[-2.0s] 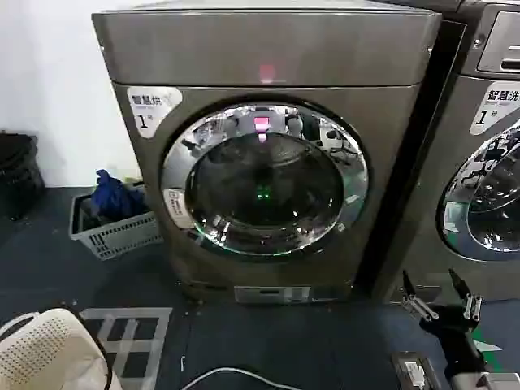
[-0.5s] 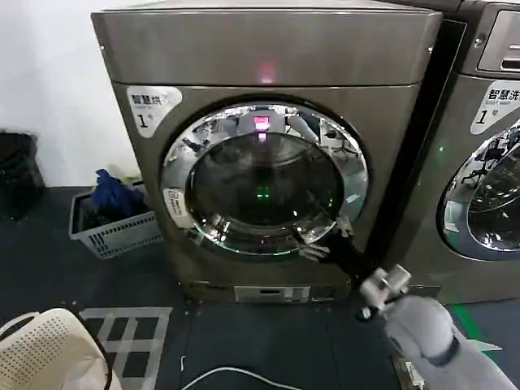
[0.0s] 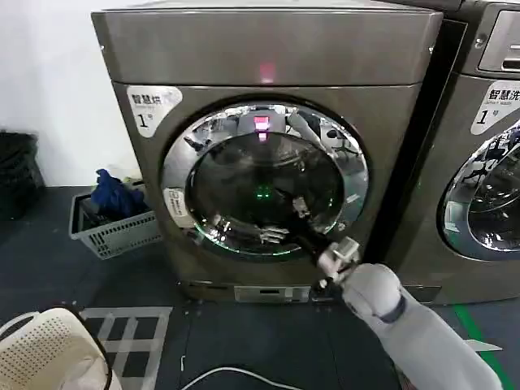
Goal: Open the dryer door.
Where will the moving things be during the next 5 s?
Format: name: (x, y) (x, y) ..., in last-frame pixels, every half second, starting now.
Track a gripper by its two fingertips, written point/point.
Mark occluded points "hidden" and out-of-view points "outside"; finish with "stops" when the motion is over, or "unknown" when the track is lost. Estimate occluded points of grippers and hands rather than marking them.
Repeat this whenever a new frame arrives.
round chrome-rimmed dryer door: (265, 179) (265, 179) (265, 179) (265, 179) (265, 179) (263, 183) (262, 193) (261, 211) (268, 232) (275, 244) (281, 250)
left gripper: outside outside outside outside outside outside outside (0, 275)/(49, 283) (19, 253)/(68, 266) (82, 231)/(125, 253) (166, 220)/(198, 248)
right gripper: (243, 223)/(275, 189) (210, 218)/(242, 184) (193, 211)/(220, 181) (180, 208)/(204, 183) (173, 216)/(195, 191) (170, 238)/(188, 207) (175, 270)/(187, 231) (191, 303)/(195, 254) (222, 339)/(217, 282) outside outside

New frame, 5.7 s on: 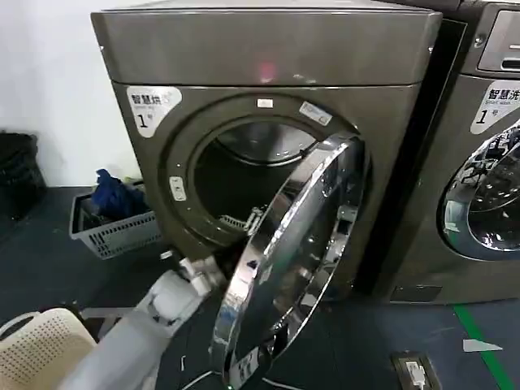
round chrome-rimmed dryer door: (288, 259) (366, 244) (443, 228) (474, 227) (474, 237) stops
left gripper: (284, 205)/(300, 242) (347, 209)/(362, 249) (410, 214)/(424, 256) (430, 220)/(443, 263) (422, 228)/(433, 271) (347, 263)/(343, 299) (243, 286)/(230, 299) (137, 296)/(129, 303) (92, 332)/(87, 338) (72, 356)/(67, 362) (65, 352)/(62, 358)

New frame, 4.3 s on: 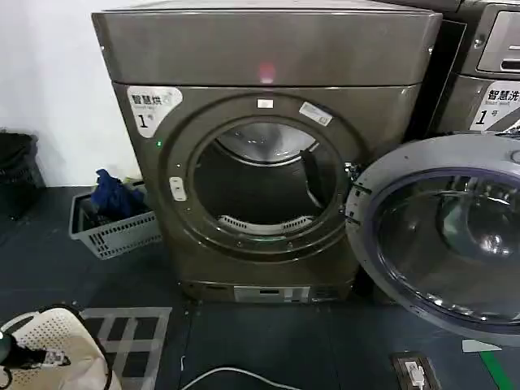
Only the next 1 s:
left gripper: (75, 358)/(70, 363) (67, 353)/(63, 359) (63, 351)/(59, 357)

